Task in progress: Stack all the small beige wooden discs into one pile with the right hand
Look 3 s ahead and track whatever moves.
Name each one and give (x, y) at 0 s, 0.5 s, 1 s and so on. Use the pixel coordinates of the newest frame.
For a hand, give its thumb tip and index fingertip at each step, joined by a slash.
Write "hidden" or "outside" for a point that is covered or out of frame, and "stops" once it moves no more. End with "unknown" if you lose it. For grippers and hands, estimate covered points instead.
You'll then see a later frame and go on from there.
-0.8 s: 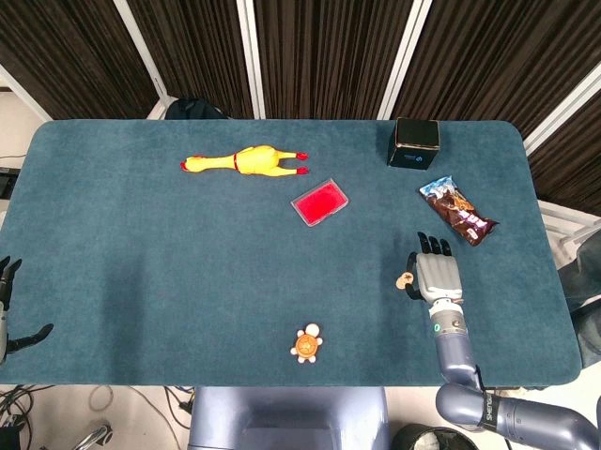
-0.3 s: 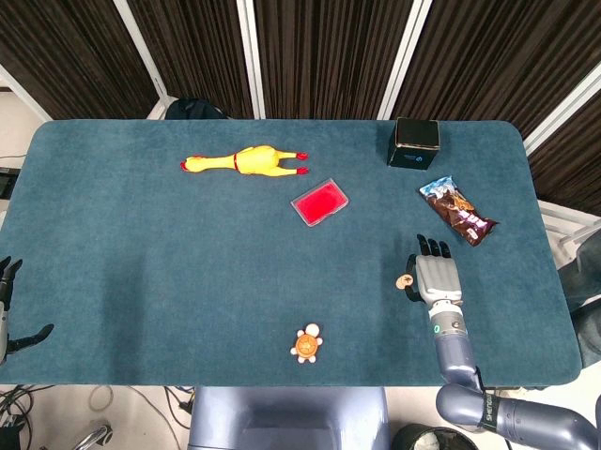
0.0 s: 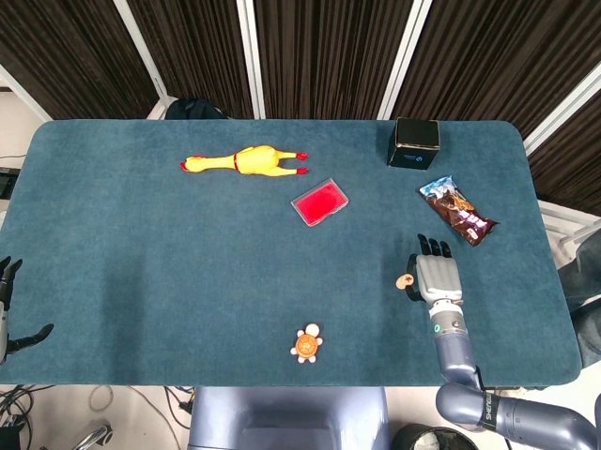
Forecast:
right robot hand: (408, 287)/(409, 272) (409, 287)/(411, 272) (409, 286)/(411, 272) (410, 286)/(411, 271) (413, 285)/(412, 263) (434, 302)/(433, 261) (460, 328)/(463, 273)

